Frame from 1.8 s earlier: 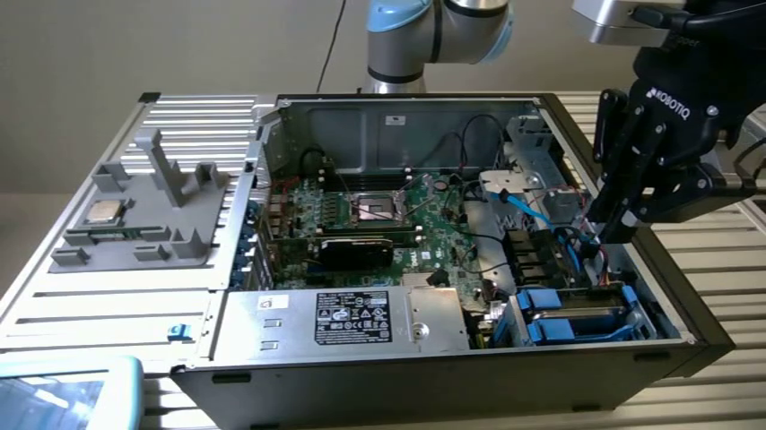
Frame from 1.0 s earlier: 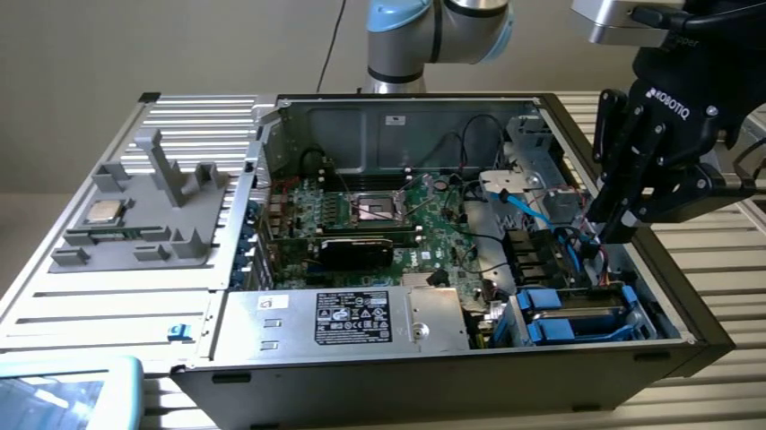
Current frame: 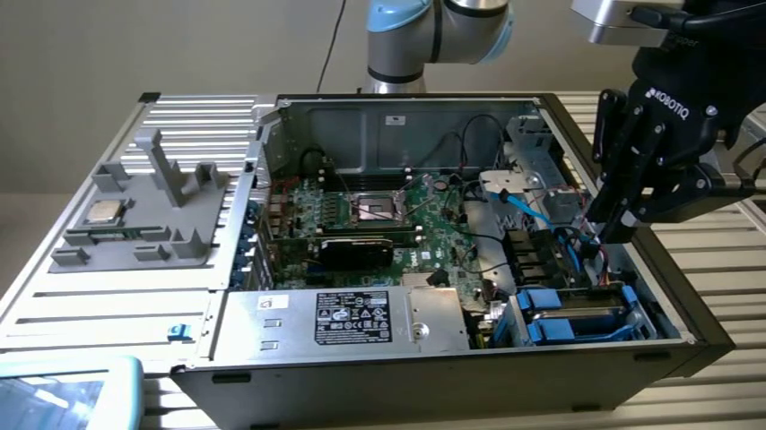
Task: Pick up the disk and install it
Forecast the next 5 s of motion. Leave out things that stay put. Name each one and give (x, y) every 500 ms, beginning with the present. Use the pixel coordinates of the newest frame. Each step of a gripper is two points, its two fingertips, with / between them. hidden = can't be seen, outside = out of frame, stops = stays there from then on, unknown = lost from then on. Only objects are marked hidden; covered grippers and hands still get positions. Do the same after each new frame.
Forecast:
gripper: (600, 220)/(613, 237) (598, 219)/(611, 236) (598, 222)/(609, 239) (596, 225)/(605, 241) (589, 224)/(598, 240) (582, 221)/(590, 237) (575, 223)/(583, 238) (575, 226)/(584, 241) (577, 228)/(585, 244) (578, 232)/(586, 248) (576, 235)/(584, 251)

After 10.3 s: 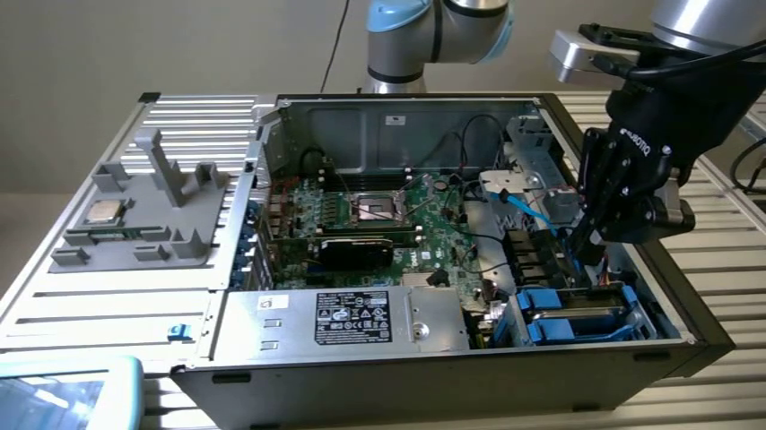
gripper: (582, 249)/(584, 254) (581, 250)/(583, 254) (579, 250)/(582, 254) (575, 246)/(577, 251) (572, 250)/(574, 255) (571, 254)/(573, 259) (574, 255)/(576, 261) (575, 256)/(577, 261) (575, 256)/(577, 261) (575, 260)/(577, 265) (576, 263)/(578, 268)

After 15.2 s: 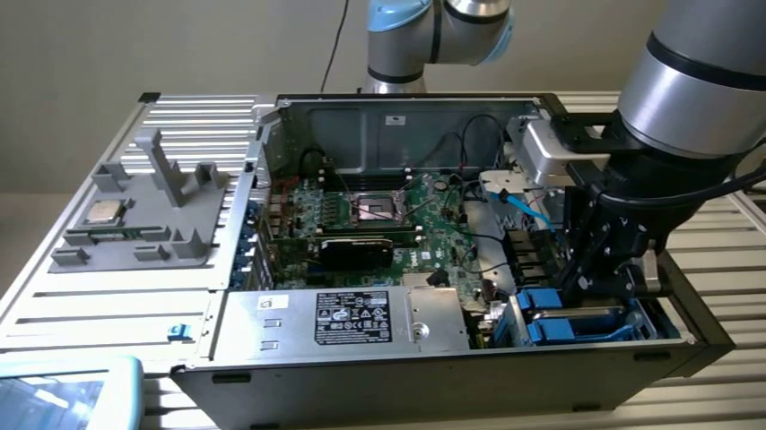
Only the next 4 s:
gripper: (572, 284)/(575, 289) (572, 284)/(574, 289) (572, 284)/(574, 290) (571, 281)/(576, 292) (573, 273)/(582, 291) (578, 269)/(587, 288) (586, 260)/(596, 279) (591, 254)/(601, 272) (591, 253)/(601, 272)

